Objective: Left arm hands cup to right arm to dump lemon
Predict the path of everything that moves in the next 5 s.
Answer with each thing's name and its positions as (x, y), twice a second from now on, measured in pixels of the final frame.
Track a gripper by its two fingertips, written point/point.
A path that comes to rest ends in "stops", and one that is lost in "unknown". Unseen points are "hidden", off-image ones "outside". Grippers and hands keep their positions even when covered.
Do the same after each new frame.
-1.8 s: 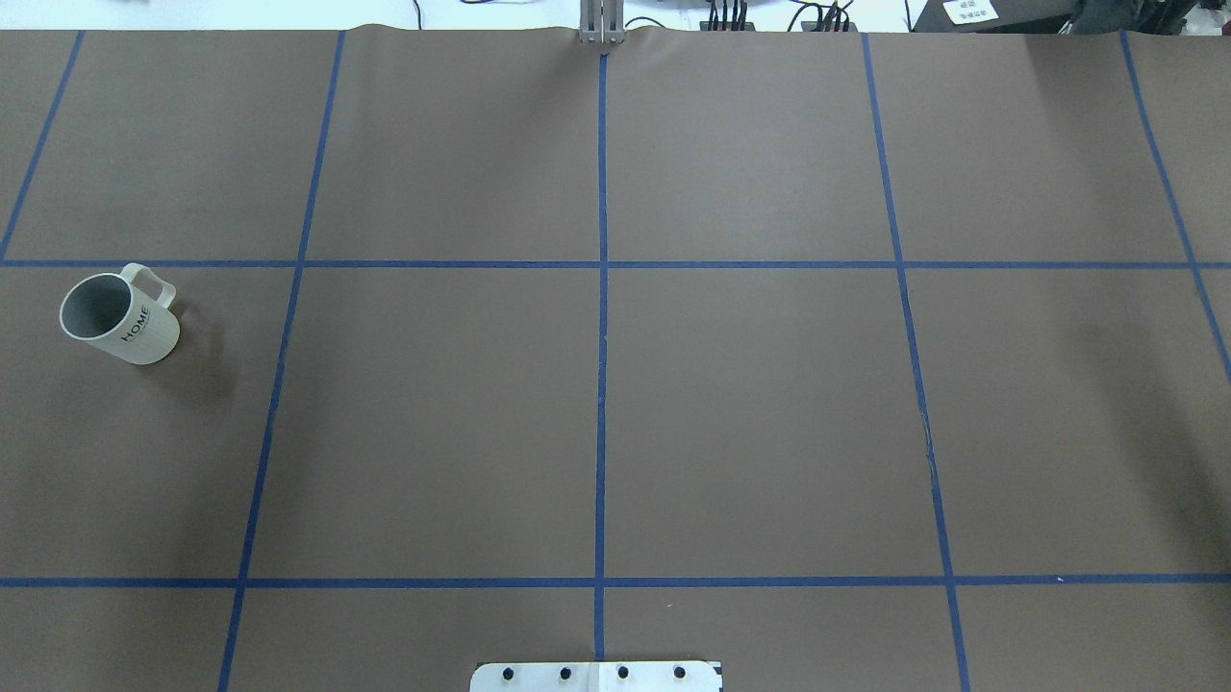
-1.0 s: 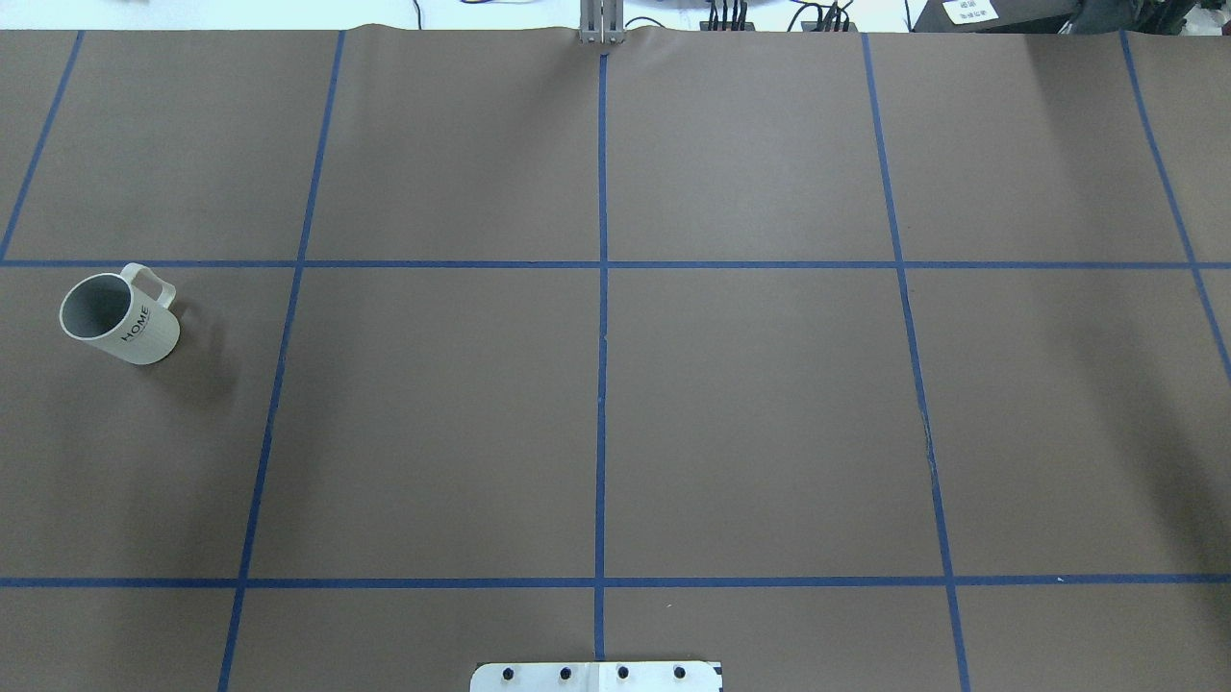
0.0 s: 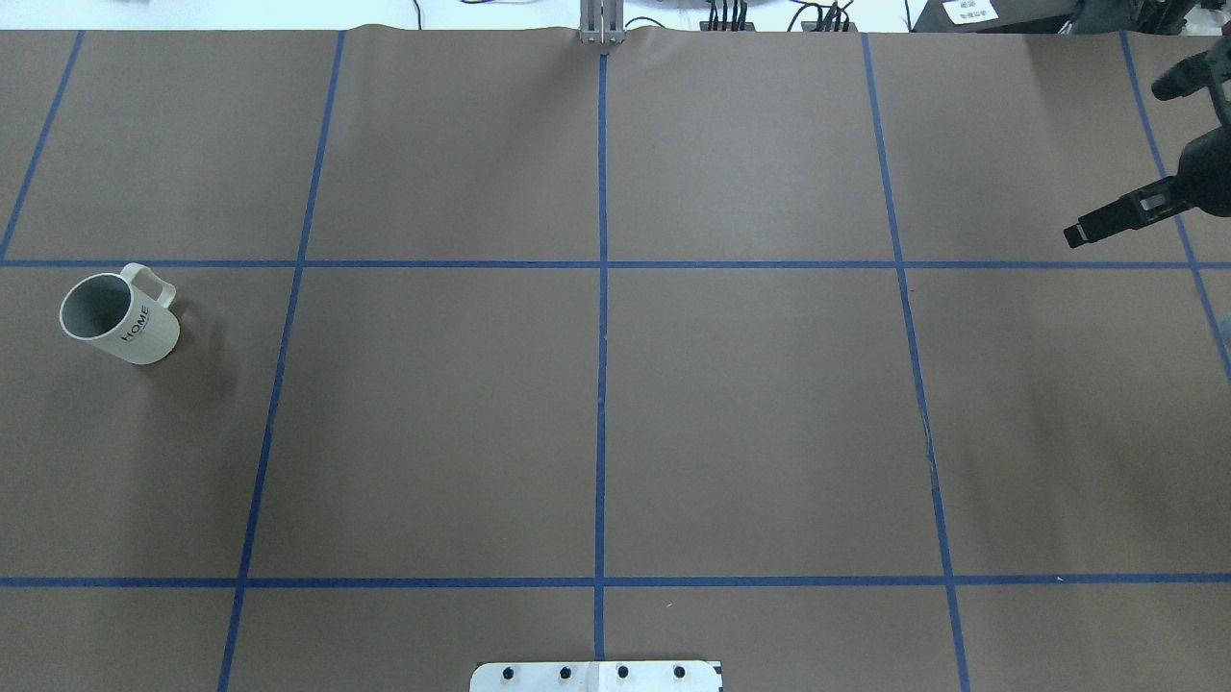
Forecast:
white mug: (121, 317) (121, 317) (121, 317) (125, 311) (130, 304) (212, 176) (306, 124) (397, 119) (488, 123) (555, 138) (595, 162)
robot's left gripper: outside/(14, 277) (48, 299)/(112, 307) (76, 321)/(131, 328) (110, 329)/(112, 329) (113, 300)/(116, 300) (182, 189)/(185, 188) (306, 135)/(308, 133) (443, 129)/(446, 127) (482, 137)/(484, 135) (516, 160)/(519, 158) (550, 179)/(552, 176)
robot's right gripper: (1083, 211)/(1152, 184) (1043, 209)/(1113, 184) (1043, 209)/(1112, 184) (1043, 209)/(1113, 184) (1003, 182)/(1069, 153) (884, 147)/(946, 108) (720, 142)/(786, 91) (624, 194)/(693, 139) (586, 214)/(656, 157) stops

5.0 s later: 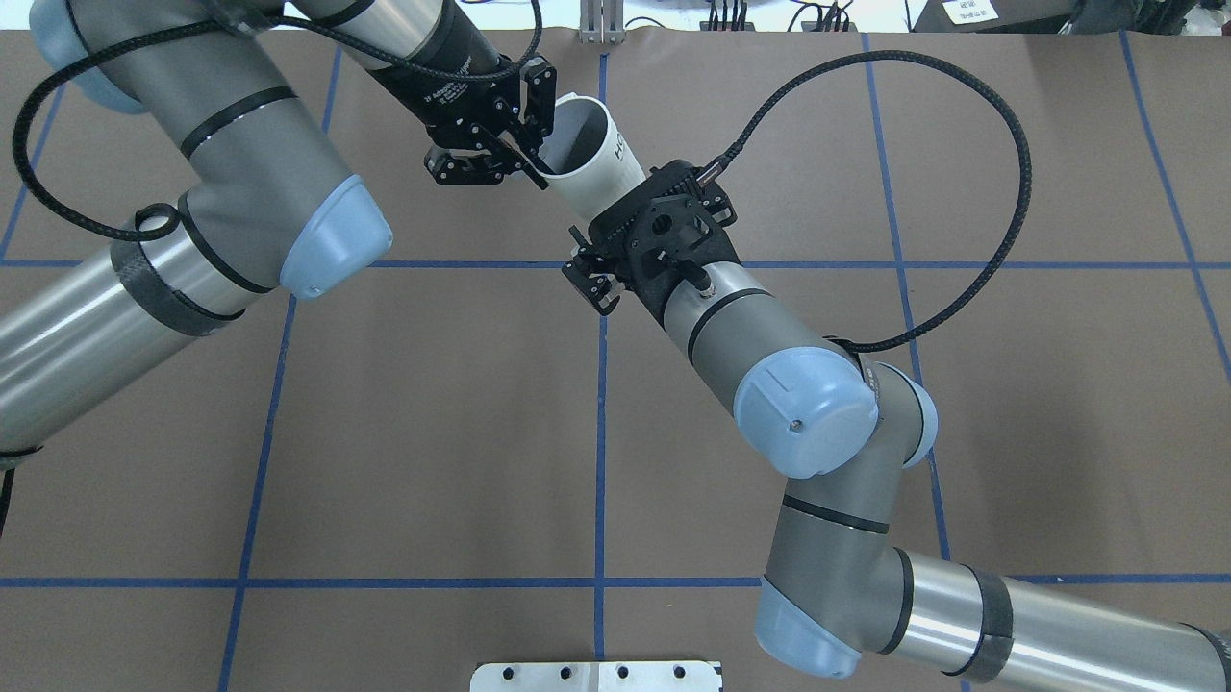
white mug: (594, 161) (603, 169) (612, 177) (617, 181) (617, 182) (610, 190) (610, 190) (617, 183) (678, 161) (770, 130) (867, 103)
robot's left gripper: (548, 177)/(550, 174) (561, 195)/(564, 193) (568, 200)/(571, 197) (570, 199)/(573, 197) (573, 198)/(575, 195) (576, 194)/(582, 189) (512, 174)/(574, 111) (396, 134)/(464, 69) (287, 141)/(353, 99) (129, 169)/(194, 164) outside/(54, 213)
robot's right gripper: (579, 218)/(652, 161) (583, 213)/(656, 156) (587, 211)/(661, 155) (588, 211)/(661, 155) (588, 214)/(659, 159) (587, 215)/(649, 160) (593, 226)/(653, 172) (596, 219)/(657, 165) (629, 194)/(694, 147) (703, 164)/(769, 124) (825, 118)/(896, 86)

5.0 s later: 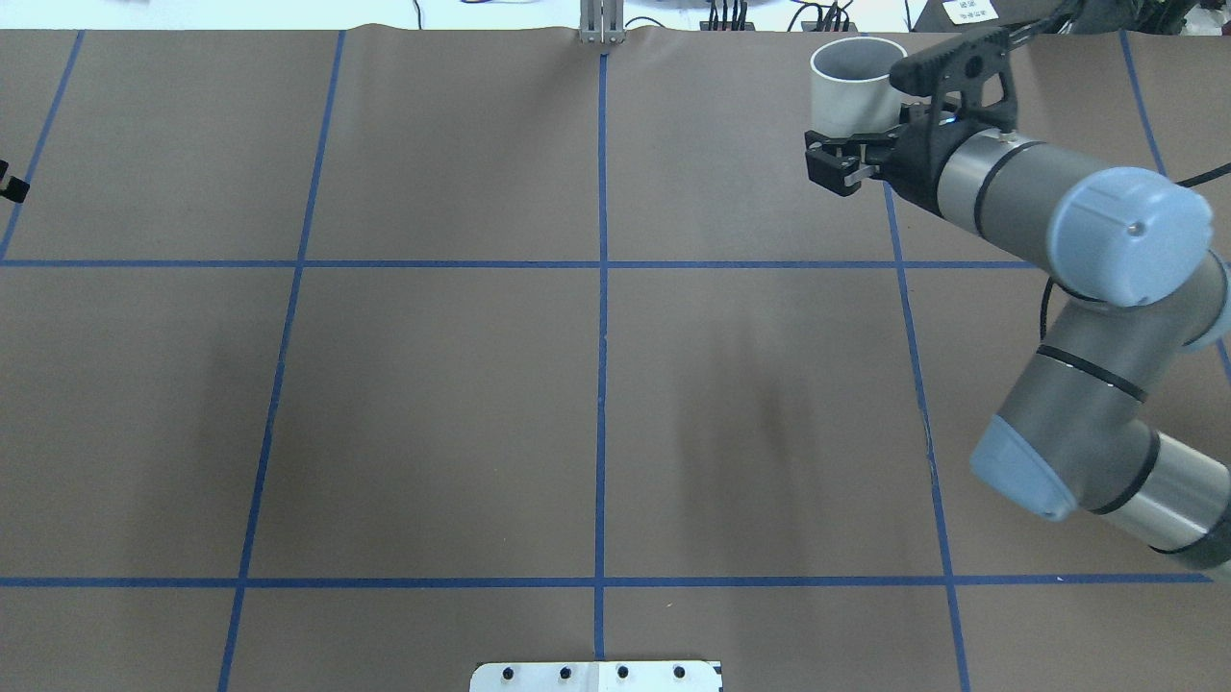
white mug: (854, 102) (1003, 115) (1127, 178) (1212, 234) hidden hidden hidden hidden hidden hidden hidden
robot's right gripper: (813, 119)/(884, 87) (958, 120)/(1038, 88) (1116, 190)/(1196, 161) outside outside outside outside outside outside outside outside

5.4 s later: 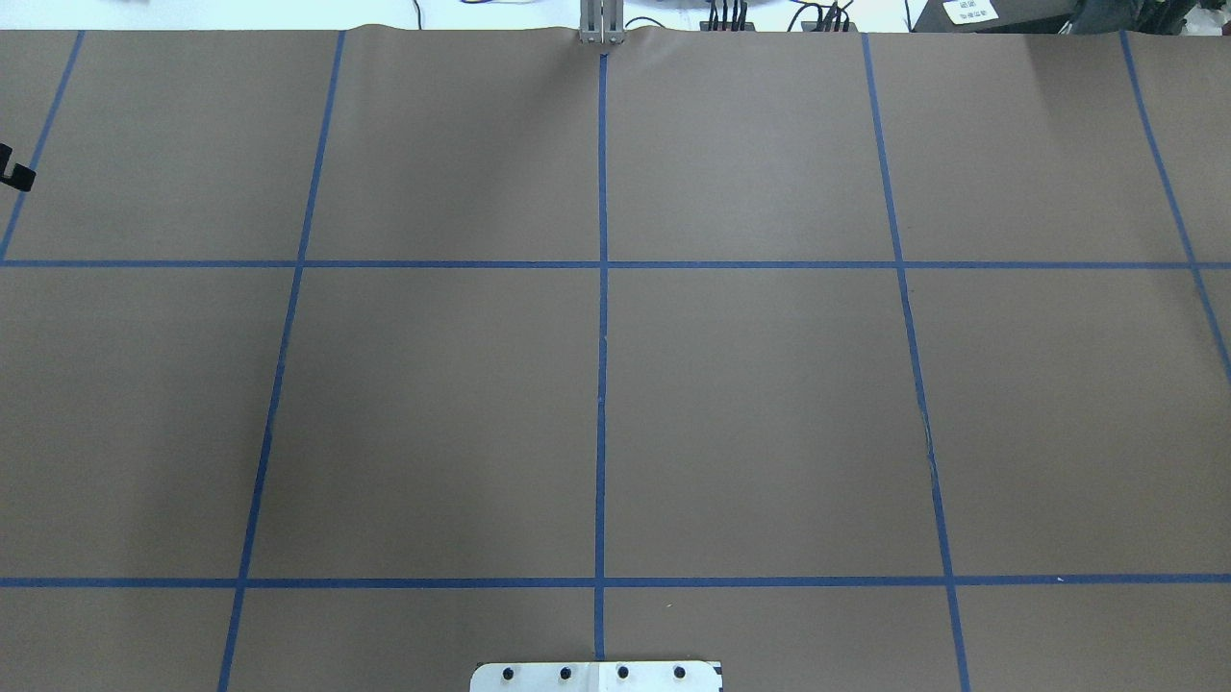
white mug: hidden hidden hidden hidden hidden (1175, 97) (959, 57) (809, 53) (738, 61) (670, 77) (629, 104)
robot's left gripper: outside/(58, 199) outside/(59, 201) outside/(61, 204) outside/(64, 208) (3, 199)/(68, 203) (38, 186)/(105, 185) (151, 177)/(220, 163) (301, 136)/(371, 104) (412, 76)/(483, 34) (461, 62)/(531, 15) (522, 104)/(590, 52)
robot's right gripper: outside outside outside outside outside (1173, 83)/(1220, 52) (912, 72)/(967, 36) (763, 78)/(821, 38) (684, 79)/(742, 40) (632, 128)/(690, 90) (612, 139)/(669, 99)

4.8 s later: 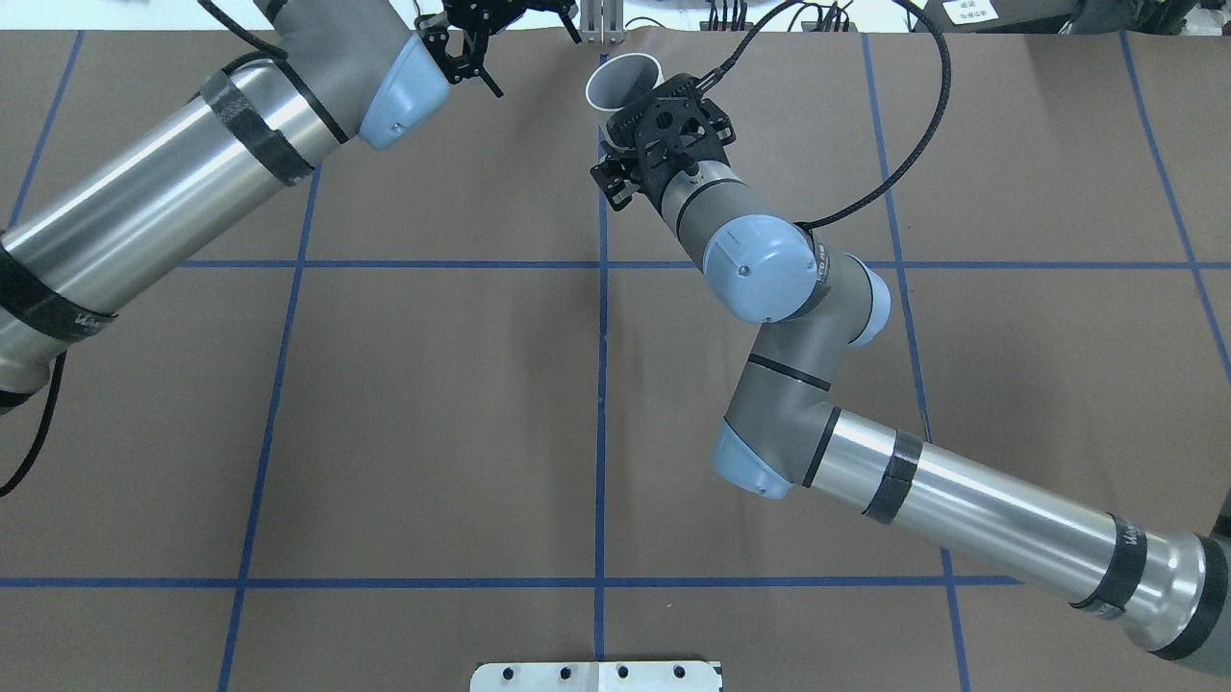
white mug: (631, 104) (626, 106) (624, 104) (624, 101) (623, 100) (623, 104) (625, 107) (616, 95) (583, 79) (528, 68) (457, 92)
robot's left gripper: (504, 90)/(573, 39) (541, 115)/(605, 66) (564, 118)/(604, 88) (575, 120)/(602, 100) (584, 115)/(593, 108) (585, 114)/(587, 112) (585, 113)/(587, 112) (575, 101)/(577, 99) (545, 85)/(547, 83) (486, 72)/(488, 70) (422, 96)/(424, 94)
robot's right gripper: (614, 138)/(672, 99) (610, 138)/(666, 96) (604, 132)/(661, 88) (604, 132)/(661, 89) (605, 133)/(662, 90) (606, 139)/(668, 90) (602, 170)/(667, 119) (598, 187)/(667, 131) (600, 174)/(676, 124) (664, 150)/(735, 106) (787, 124)/(855, 84)

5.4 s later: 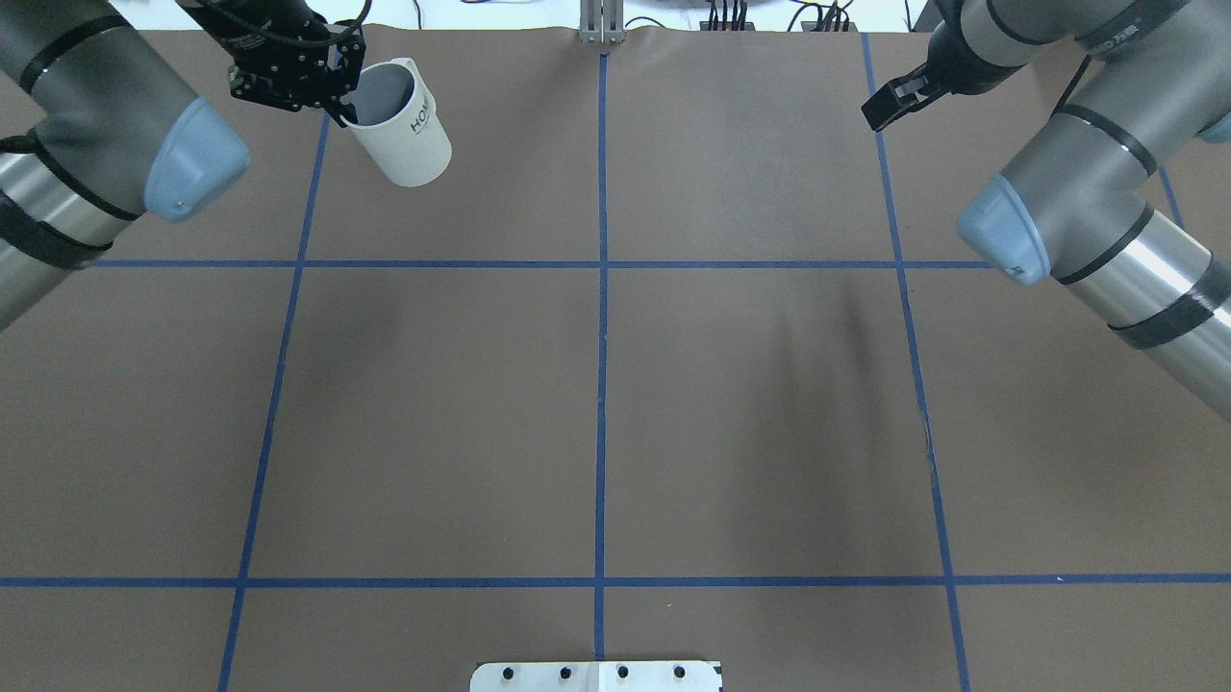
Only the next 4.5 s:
white mug: (398, 123) (306, 192) (213, 261) (136, 319) stops
robot's left gripper: (355, 129)/(358, 128) (192, 234)/(195, 234) (117, 304)/(119, 305) (121, 317)/(124, 317) (122, 311)/(138, 314) (25, 266)/(92, 280) outside outside outside outside
robot's right gripper: (885, 102)/(958, 63) (981, 80)/(1054, 42) (1091, 81)/(1171, 43) (1151, 74)/outside (1154, 77)/outside (1178, 88)/outside outside outside outside outside

